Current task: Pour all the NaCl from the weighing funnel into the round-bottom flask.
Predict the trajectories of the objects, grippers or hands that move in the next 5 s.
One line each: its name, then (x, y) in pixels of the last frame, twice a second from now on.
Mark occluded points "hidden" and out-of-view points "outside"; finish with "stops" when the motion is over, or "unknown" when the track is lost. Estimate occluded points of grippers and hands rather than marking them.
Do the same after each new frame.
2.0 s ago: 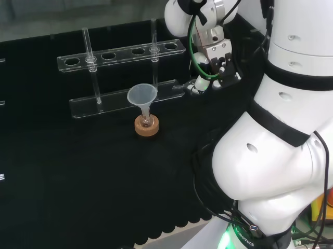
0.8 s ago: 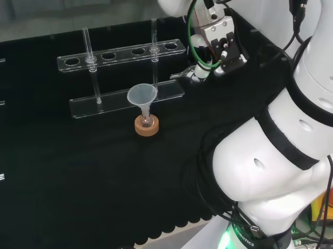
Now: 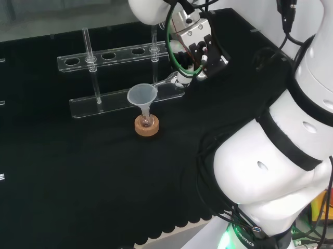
glass weighing funnel: (170, 79) (166, 80) (165, 80) (165, 81) (163, 81) stops
white NaCl powder: (173, 81) (170, 81) (168, 81) (168, 82) (166, 82) (162, 81) (163, 82) (164, 84) (162, 84) (158, 86) (149, 115)
robot's hand: (184, 83) (179, 82) (179, 81) (178, 81) (177, 80) (173, 78) (175, 80) (177, 81) (176, 79) stops

